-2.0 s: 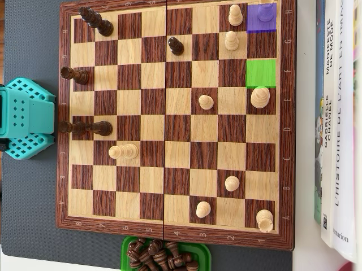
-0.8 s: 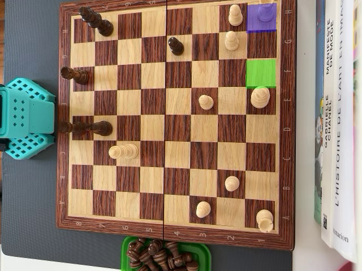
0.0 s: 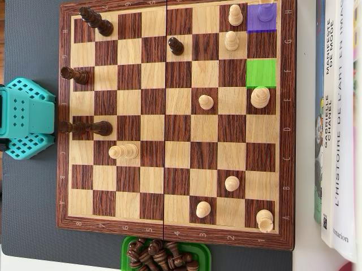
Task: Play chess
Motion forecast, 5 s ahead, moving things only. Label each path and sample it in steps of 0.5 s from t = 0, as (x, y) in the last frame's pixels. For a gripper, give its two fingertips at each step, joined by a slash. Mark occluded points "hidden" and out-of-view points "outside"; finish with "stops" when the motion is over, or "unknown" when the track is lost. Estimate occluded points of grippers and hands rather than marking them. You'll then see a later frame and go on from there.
gripper: outside outside outside outside outside outside outside outside outside (77, 49)/(78, 72) (96, 65)/(98, 84)

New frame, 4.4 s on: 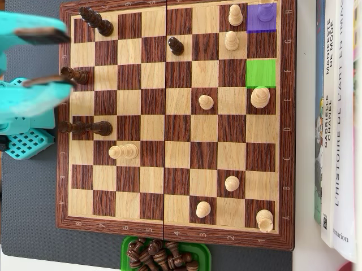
gripper: (65, 38)/(66, 64) (96, 67)/(97, 86) (122, 21)/(125, 39) outside/(162, 7) (194, 4)/(196, 21) outside outside outside outside/(259, 4) outside/(271, 5) outside/(282, 9)

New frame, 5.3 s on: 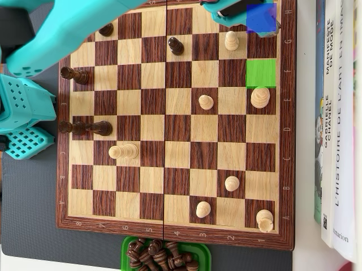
gripper: outside/(284, 11) outside/(284, 9) outside/(284, 2) outside outside/(281, 1) (283, 49)/(283, 53) (280, 53)/(280, 57) (277, 56)/(277, 60) (277, 56)/(278, 60) (278, 56)/(278, 64) (278, 53)/(278, 61)

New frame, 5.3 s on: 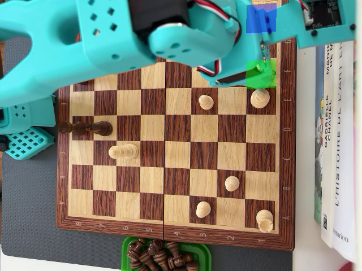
gripper: (277, 53)/(278, 63) (277, 52)/(278, 63) (283, 41)/(285, 53) (291, 34)/(293, 47) (277, 19)/(279, 34) (198, 43)/(199, 60) (152, 102)/(151, 118) (142, 98)/(141, 117) (25, 78)/(24, 103) outside outside

